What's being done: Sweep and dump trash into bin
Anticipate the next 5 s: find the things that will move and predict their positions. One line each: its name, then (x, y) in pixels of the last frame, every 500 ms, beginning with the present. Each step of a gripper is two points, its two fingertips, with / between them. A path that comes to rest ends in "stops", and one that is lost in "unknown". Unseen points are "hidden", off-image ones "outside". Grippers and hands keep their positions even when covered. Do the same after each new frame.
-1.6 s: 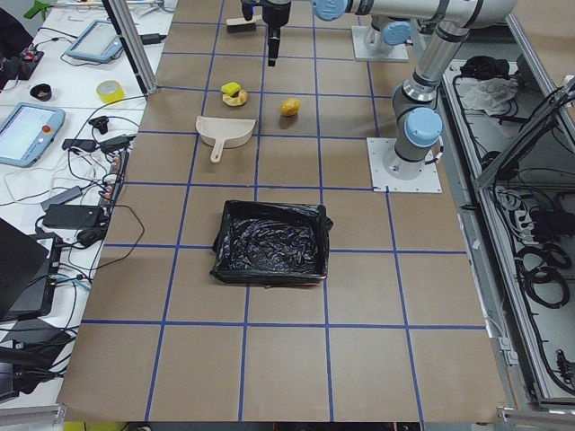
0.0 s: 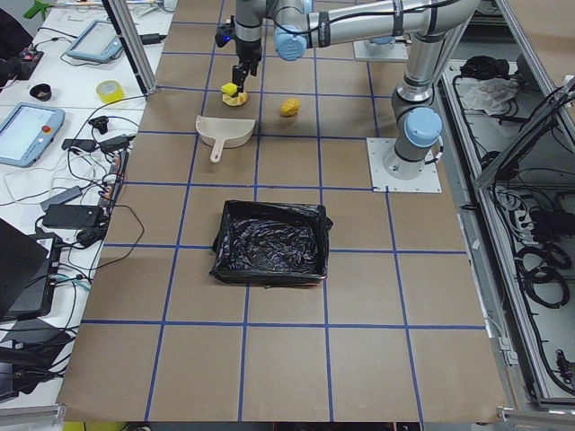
hand brush with black bristles: hidden hidden (247, 22) (247, 22) (247, 22) (248, 22) (248, 22) (246, 26) (244, 29) (243, 33) (244, 48)
robot's left gripper: (241, 92)/(253, 77) (220, 114)/(242, 105) (204, 132)/(229, 132) (208, 146)/(232, 146) (211, 152)/(233, 152) (213, 157)/(232, 157) (217, 157)/(228, 157) stops
robot's right gripper: outside outside (266, 7)/outside (267, 16)/(263, 7) (270, 22)/(266, 14) (272, 24)/(269, 18) (271, 23)/(269, 20) (269, 21)/(268, 18) (266, 20)/(266, 17) (265, 36)/(265, 33) (268, 55)/(269, 52)

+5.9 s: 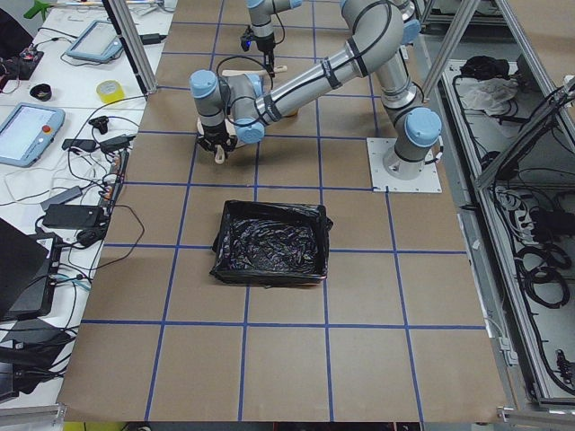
beige dustpan: (225, 134) (225, 134) (225, 134) (225, 133) (225, 133) (233, 148) (242, 163) (272, 206) (284, 224) (282, 223) (280, 209)
hand brush with black bristles: (247, 75) (244, 88) (241, 100) (242, 92) (243, 84) (256, 76) (269, 67) (270, 64) (266, 62) (260, 59) (259, 56)
yellow sponge: hidden hidden (231, 121) (231, 123) (231, 125) hidden hidden (279, 221) (277, 221) (276, 221) (276, 207)
robot's left gripper: (218, 157)/(227, 157) (218, 157)/(227, 157) (218, 157)/(227, 157) (218, 157)/(227, 157) (218, 156)/(226, 156) (220, 168)/(229, 168) (240, 194)/(251, 193) (280, 242)/(292, 240) (295, 279)/(309, 277) (294, 282)/(307, 280) (264, 234)/(277, 234)
robot's right gripper: (273, 80)/(273, 76) (268, 95)/(269, 91) (267, 118)/(268, 115) (267, 121)/(269, 117) (267, 98)/(268, 94) (277, 71)/(278, 67) (296, 70)/(297, 65) (297, 69)/(298, 65) (288, 67)/(289, 63) (283, 66)/(284, 62) (282, 64)/(284, 60)

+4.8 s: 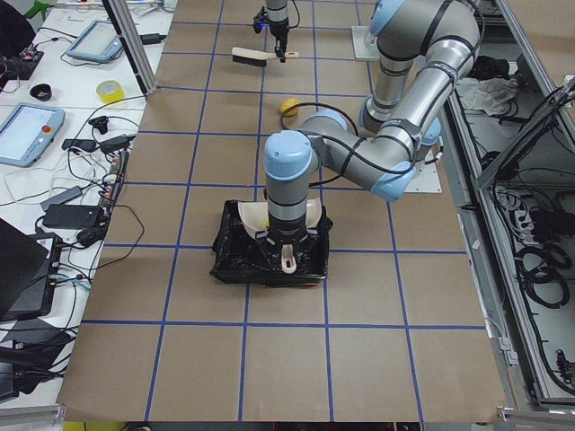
beige dustpan: (280, 223) (280, 188) (280, 153) (281, 140) (282, 136) (281, 135) (280, 134) (279, 134) stops
hand brush with black bristles: (257, 57) (261, 56) (266, 55) (275, 63) (286, 73) (291, 79) (296, 86) (301, 92) (296, 101) (292, 107) (295, 103)
yellow sponge: (275, 221) (277, 184) (278, 148) (280, 136) (282, 133) (281, 132) (281, 132) (280, 131) hidden hidden hidden
orange potato-like lump: (289, 107) hidden hidden hidden (289, 107) (289, 109) (289, 110) (288, 112) (286, 120) (283, 125) (279, 124)
robot's left gripper: (280, 260)/(293, 259) (253, 201)/(264, 202) (261, 170)/(270, 170) (268, 165)/(276, 166) (270, 160)/(278, 160) stops
robot's right gripper: (283, 65)/(284, 61) (281, 62)/(282, 57) (288, 63)/(290, 58) (299, 68)/(300, 64) (311, 81)/(312, 77) (317, 97)/(318, 93) (319, 105)/(320, 101) (322, 110)/(323, 106) (316, 120)/(318, 117) (309, 133)/(311, 130) (308, 131)/(311, 128)

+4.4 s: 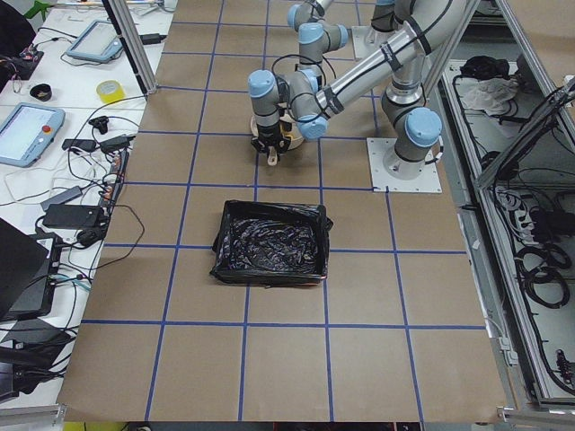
beige dustpan: (279, 134) (276, 133) (273, 132) (266, 129) (253, 124) (241, 118) (235, 127) (243, 165) (257, 205) (272, 245) (262, 237)
hand brush with black bristles: (291, 109) (294, 104) (297, 99) (291, 87) (276, 66) (261, 45) (248, 22) (240, 2) (239, 9) (237, 15) (239, 18)
yellow sponge: hidden hidden hidden (269, 129) (255, 124) (241, 120) (234, 129) (241, 166) (256, 206) (271, 247) hidden
pale curved bread piece: (286, 136) (283, 136) (280, 135) (273, 132) (261, 126) (249, 120) (243, 131) (249, 173) (260, 208) (272, 243) (255, 241)
orange potato-like lump: (284, 126) (280, 124) (275, 122) (267, 118) (252, 111) (238, 103) (232, 111) (242, 146) (260, 184) (278, 223) hidden
robot's left gripper: (270, 159)/(279, 160) (269, 160)/(277, 160) (266, 159)/(274, 159) (263, 157)/(271, 157) (258, 156)/(267, 156) (247, 156)/(256, 155) (243, 168)/(253, 167) (256, 212)/(267, 209) (269, 266)/(282, 263) (269, 276)/(283, 274) (259, 243)/(273, 241)
robot's right gripper: (310, 131)/(313, 128) (308, 132)/(311, 129) (312, 129)/(315, 126) (329, 120)/(332, 117) (322, 96)/(325, 92) (297, 66)/(299, 61) (270, 26)/(271, 22) (264, 6)/(265, 3) (262, 15)/(262, 12) (260, 20)/(260, 17) (261, 22)/(261, 19)

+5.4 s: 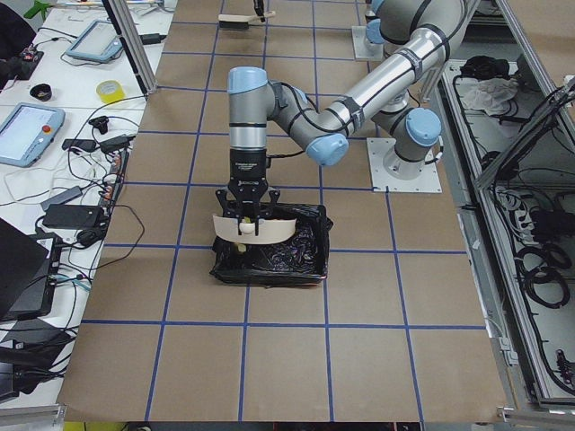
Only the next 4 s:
beige dustpan: (253, 230) (233, 183) (212, 135) (206, 117) (218, 133) (223, 133) stops
robot's left gripper: (241, 235)/(255, 235) (181, 183)/(193, 188) (182, 138)/(193, 141) (204, 150)/(214, 151) (215, 158)/(224, 157) (218, 158)/(227, 157) (210, 128)/(233, 123) (241, 92)/(262, 78) (255, 87)/(260, 66)
robot's right gripper: (263, 25)/(264, 22) (264, 25)/(264, 22) (262, 22)/(264, 12) (259, 0)/outside outside outside outside outside outside

